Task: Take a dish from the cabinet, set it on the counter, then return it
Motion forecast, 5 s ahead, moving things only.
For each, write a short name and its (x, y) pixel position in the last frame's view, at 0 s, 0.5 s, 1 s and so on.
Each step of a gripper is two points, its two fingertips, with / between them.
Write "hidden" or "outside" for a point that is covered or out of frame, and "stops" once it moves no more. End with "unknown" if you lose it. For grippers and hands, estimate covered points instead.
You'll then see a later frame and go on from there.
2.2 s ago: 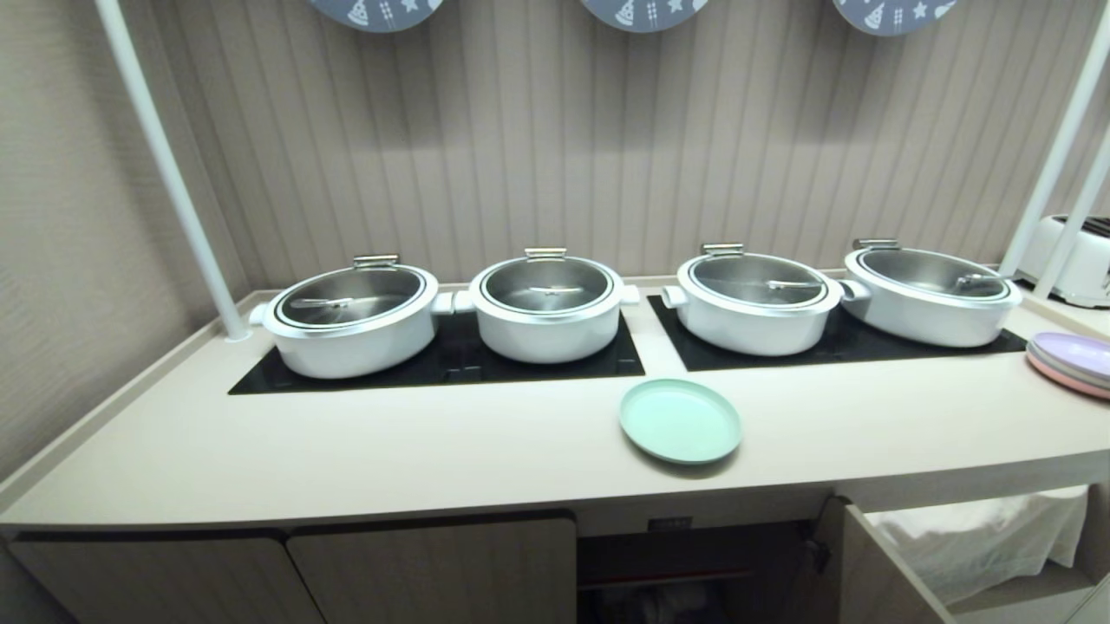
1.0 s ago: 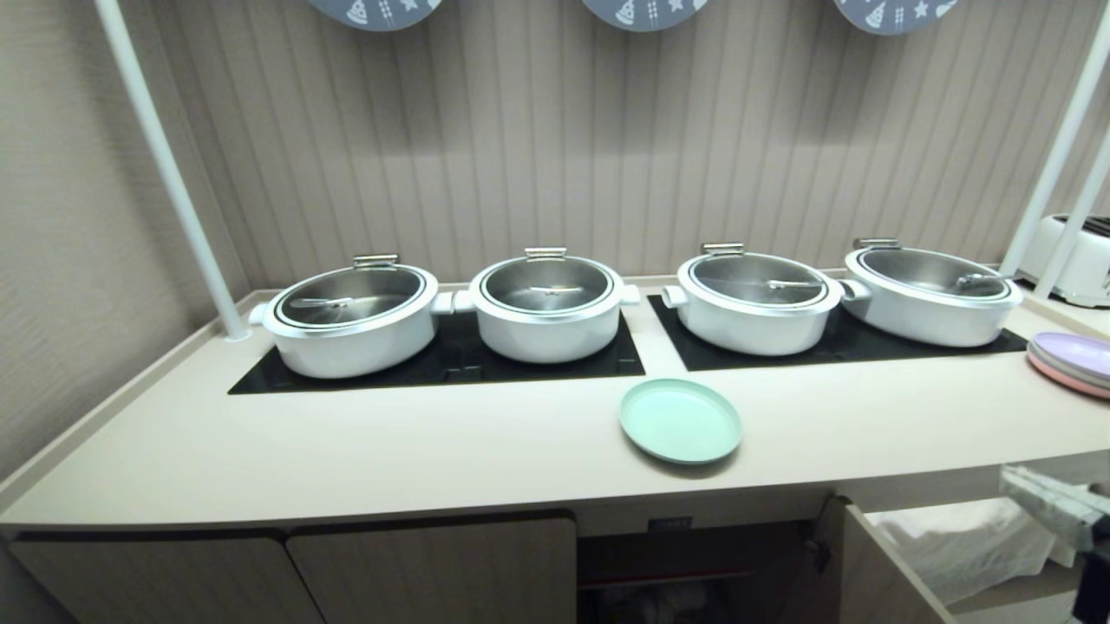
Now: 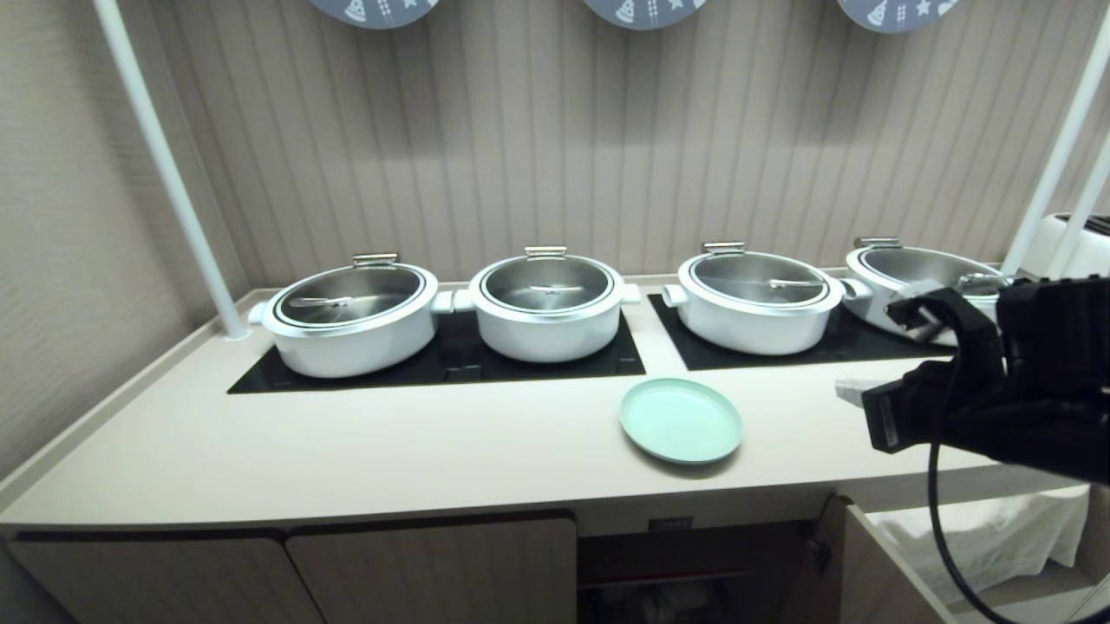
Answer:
robot's right gripper: (842, 392)/(845, 391) (826, 387)/(829, 386) (783, 366)/(785, 365) (768, 381)/(770, 380) (762, 393)/(764, 393) (755, 401)/(757, 401) (742, 402)/(765, 399) (727, 399)/(773, 394) (719, 400)/(772, 394) (715, 408)/(771, 402) (708, 415)/(763, 409)

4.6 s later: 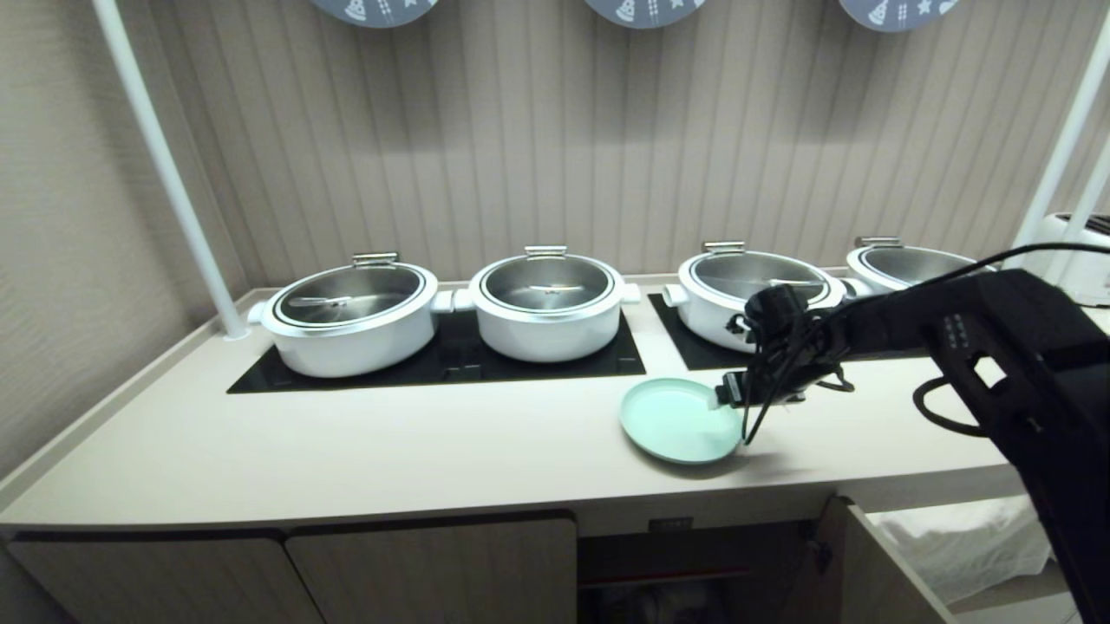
mint green plate: (680, 421) (680, 421) (680, 421) (680, 421) (673, 423) (669, 425) (669, 425) (672, 425) (682, 425) (691, 425) (702, 427)
robot's right gripper: (713, 408)/(769, 401) (706, 418)/(762, 411) (702, 425)/(758, 418) (713, 427)/(746, 423) (726, 422)/(731, 422) (726, 421)/(731, 421) (727, 416)/(731, 416) (734, 415)/(738, 416) (748, 422)/(752, 423) (760, 417)/(764, 419) (775, 419)/(779, 420)

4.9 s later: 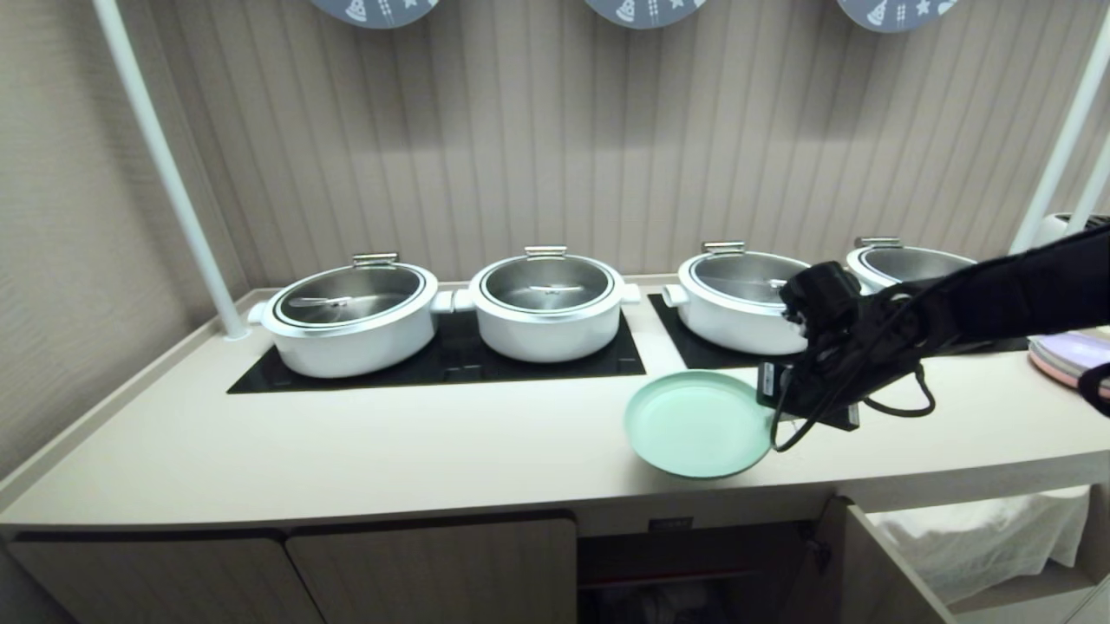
mint green plate: (699, 425) (722, 441) (760, 493) (796, 541) (818, 575) (829, 601) (840, 622) stops
robot's right gripper: (772, 417)/(777, 418) (802, 435)/(807, 436) (845, 472)/(850, 474) (900, 539)/(906, 540) (943, 598)/(949, 599) outside outside outside outside outside outside

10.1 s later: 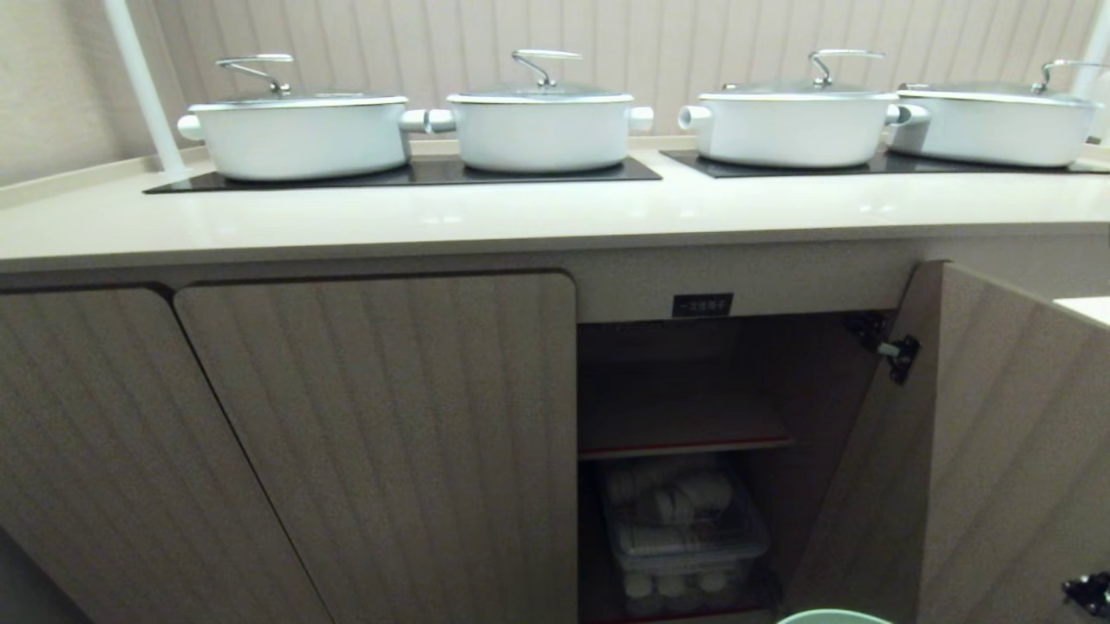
mint green plate: (845, 622) (845, 622) (845, 622) (843, 622) (843, 622) (833, 622) (826, 621) (798, 598) (770, 572) (739, 541) (723, 504)
robot's right gripper: outside outside outside outside outside outside outside (910, 602)/(916, 603) (866, 570)/(871, 572) (827, 537)/(832, 539) (807, 508)/(811, 510)

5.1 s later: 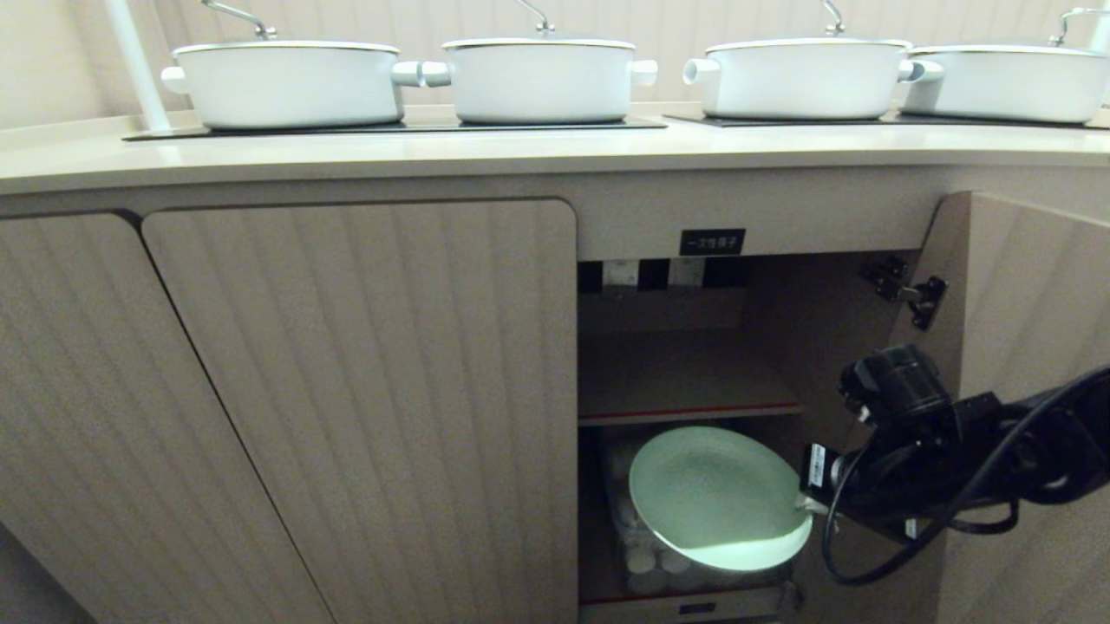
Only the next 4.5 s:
mint green plate: (721, 499) (702, 463) (697, 442) (699, 426) (698, 414) (697, 404) (696, 393) (692, 372) stops
robot's right gripper: (803, 504)/(808, 506) (778, 475)/(782, 477) (770, 455)/(774, 457) (768, 446)/(772, 448) (764, 430)/(768, 432) (761, 422)/(764, 425) (756, 416)/(759, 419) (750, 394)/(753, 397) (748, 392)/(750, 395) (742, 389)/(745, 391)

